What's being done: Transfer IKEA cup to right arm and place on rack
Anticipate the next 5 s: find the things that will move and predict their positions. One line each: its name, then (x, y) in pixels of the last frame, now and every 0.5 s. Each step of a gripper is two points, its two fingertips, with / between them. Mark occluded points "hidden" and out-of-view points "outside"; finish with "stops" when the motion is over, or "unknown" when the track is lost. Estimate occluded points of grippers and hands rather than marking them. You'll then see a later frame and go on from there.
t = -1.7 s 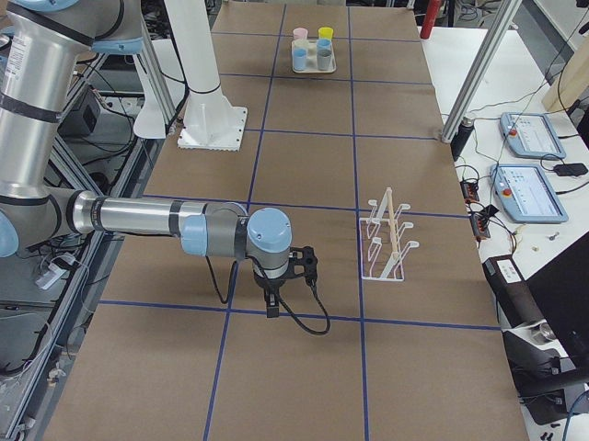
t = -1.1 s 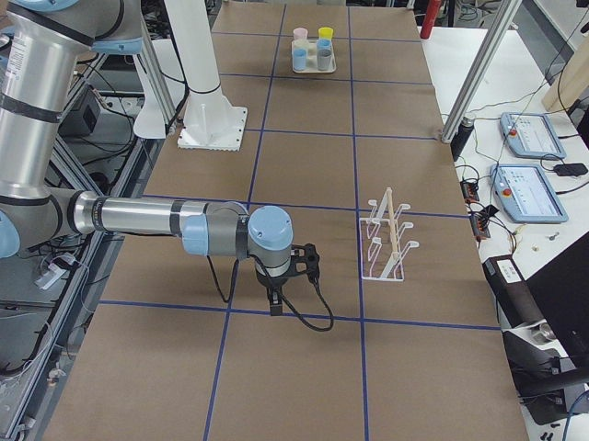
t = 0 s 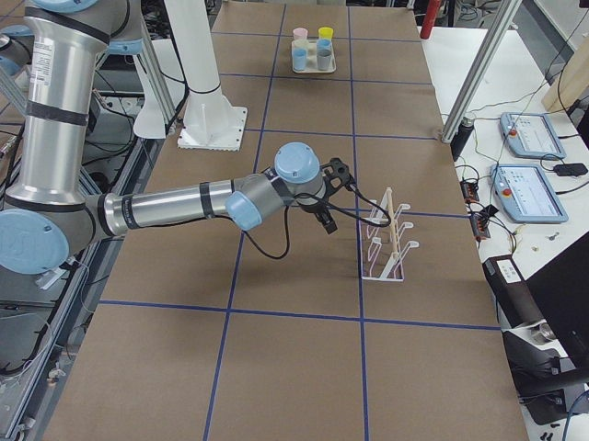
yellow cup: (326, 37) (326, 37) (326, 37) (326, 37) (326, 37) (326, 37) (326, 37) (328, 38) (337, 24) (342, 11) (331, 7)
robot's left gripper: outside outside (345, 3)/(336, 9) (340, 15)/(331, 22) (336, 23)/(327, 31) (334, 28)/(328, 33) (331, 32)/(329, 34) (332, 33)/(332, 33) (343, 19)/(343, 20) (348, 1)/(347, 1) (333, 1)/(333, 1)
robot's right gripper: (313, 203)/(329, 228) (316, 167)/(329, 189) (311, 147)/(324, 167) (307, 142)/(320, 160) (307, 141)/(321, 159) (307, 141)/(321, 160) (307, 142)/(321, 160) (308, 141)/(321, 159) (313, 123)/(328, 140) (317, 108)/(334, 123) (305, 95)/(324, 106)

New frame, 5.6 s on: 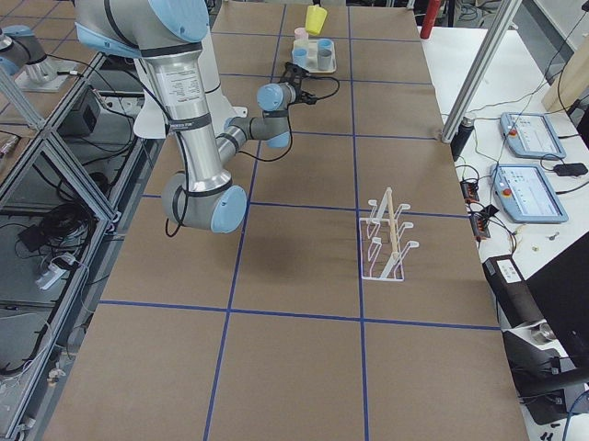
yellow cup: (316, 20) (310, 39) (306, 56) (303, 69) (302, 73) (302, 74) (298, 72) (300, 78) (307, 89) (335, 115) (363, 129)
robot's left gripper: (318, 19)/(318, 19) (313, 39)/(313, 39) (308, 57)/(308, 57) (305, 69)/(305, 68) (303, 72)/(303, 72) (302, 74)/(302, 74) (302, 73)/(302, 73) (304, 72)/(304, 68) (312, 65)/(311, 60) (323, 37)/(319, 37) (330, 4)/(323, 10)
robot's right gripper: (294, 87)/(313, 96) (294, 85)/(313, 94) (292, 83)/(312, 92) (290, 82)/(309, 90) (289, 79)/(308, 87) (288, 78)/(308, 86) (286, 78)/(300, 83) (286, 79)/(300, 85) (296, 94)/(310, 100) (326, 123)/(339, 127) (356, 141)/(370, 139)

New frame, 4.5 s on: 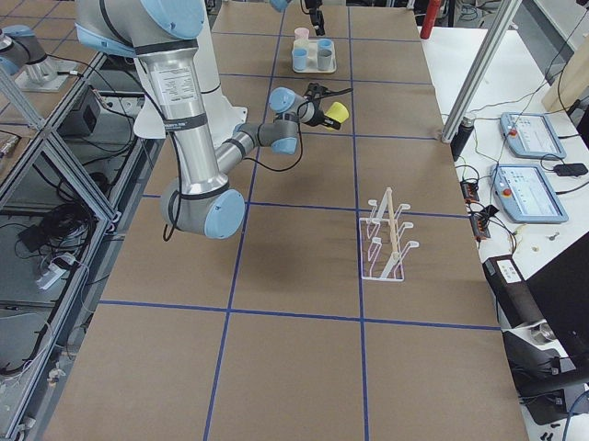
yellow cup: (335, 116) (364, 129) (384, 155) (403, 182) (421, 209) (414, 217) (410, 221) (409, 223) (408, 225) (406, 229) (405, 232)
robot's left gripper: (323, 37)/(319, 37) (330, 4)/(323, 10) outside/(323, 2) stops
robot's right gripper: (327, 123)/(339, 127) (356, 142)/(371, 140) (391, 163)/(409, 152) (426, 194)/(444, 180) (420, 219)/(438, 207) (410, 227)/(427, 215) (409, 232)/(426, 221) (407, 234)/(423, 224) (405, 234)/(422, 223) (401, 232)/(424, 218) (393, 207)/(418, 192)

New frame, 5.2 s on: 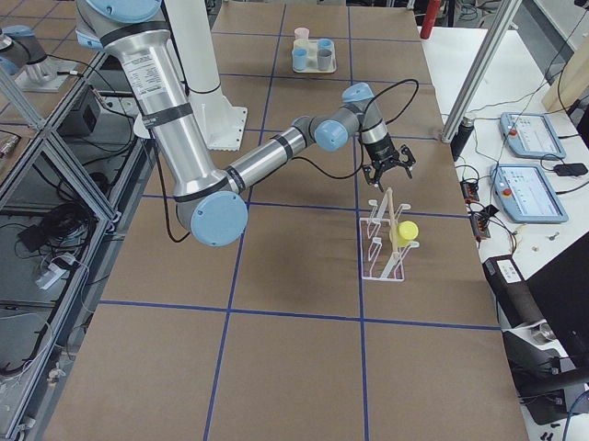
light blue cup: (325, 48) (325, 48) (325, 48) (325, 48) (325, 48) (325, 48) (325, 48) (325, 48) (332, 37) (330, 31) (323, 32)
robot's left gripper: outside/(322, 3) outside/(320, 3) (326, 1)/(319, 8) (326, 13)/(320, 20) (328, 25)/(323, 32) (327, 34)/(323, 41) (327, 43)/(325, 48) (326, 46)/(326, 46) (334, 34)/(333, 34) (333, 28)/(333, 28) (326, 25)/(325, 25)
robot's right gripper: (382, 189)/(408, 177) (352, 149)/(376, 145) (327, 114)/(347, 118) (320, 109)/(339, 115) (318, 109)/(337, 115) (317, 109)/(336, 115) (316, 109)/(335, 115) (316, 109)/(335, 115) (315, 107)/(334, 113) (308, 103)/(326, 109) (300, 99)/(319, 105)

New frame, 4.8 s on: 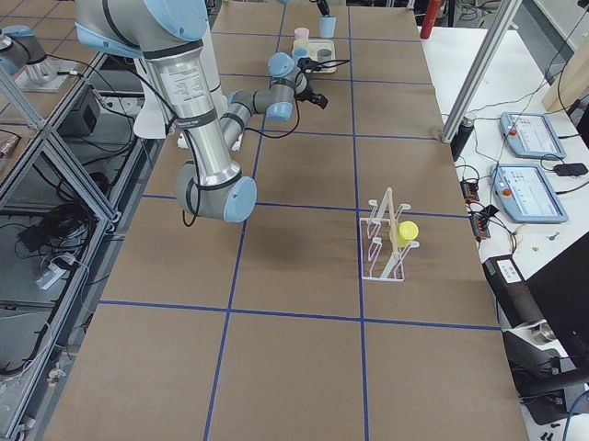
light blue cup: (328, 28) (317, 39) (307, 50) (300, 62) (299, 73) (298, 80) (298, 85) (298, 85) (299, 85) (308, 89) (322, 96)
robot's left gripper: (329, 25)/(329, 25) (319, 32)/(319, 32) (309, 52)/(309, 51) (304, 66)/(304, 66) (302, 77)/(302, 76) (301, 84)/(301, 84) (300, 86)/(300, 85) (300, 85)/(300, 85) (305, 82)/(303, 78) (319, 63)/(317, 61) (328, 26)/(323, 31)
robot's right gripper: (305, 101)/(323, 107) (293, 95)/(311, 100) (288, 91)/(306, 97) (287, 89)/(306, 95) (287, 88)/(306, 95) (287, 88)/(306, 94) (288, 87)/(305, 93) (290, 87)/(304, 92) (291, 88)/(304, 92) (298, 96)/(312, 100) (315, 103)/(328, 106)

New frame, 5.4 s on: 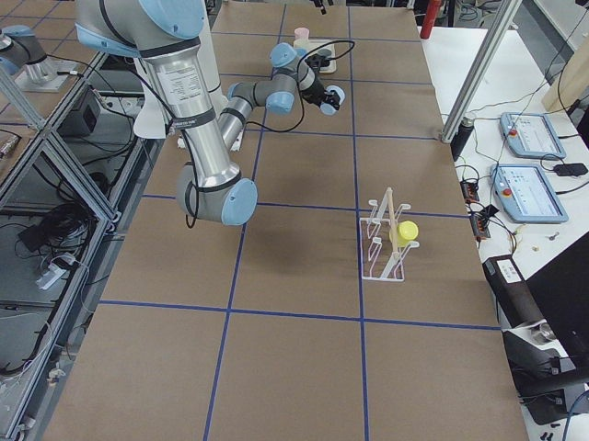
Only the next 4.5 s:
light blue cup: (331, 100) (348, 117) (373, 149) (393, 179) (408, 204) (423, 229) (421, 238) (420, 241) stops
robot's right gripper: (324, 108)/(338, 109) (341, 126)/(358, 120) (362, 156)/(382, 146) (401, 191)/(422, 179) (425, 224)/(444, 211) (422, 237)/(441, 225) (416, 246)/(435, 235) (415, 249)/(432, 237) (415, 254)/(433, 243) (415, 254)/(433, 242)

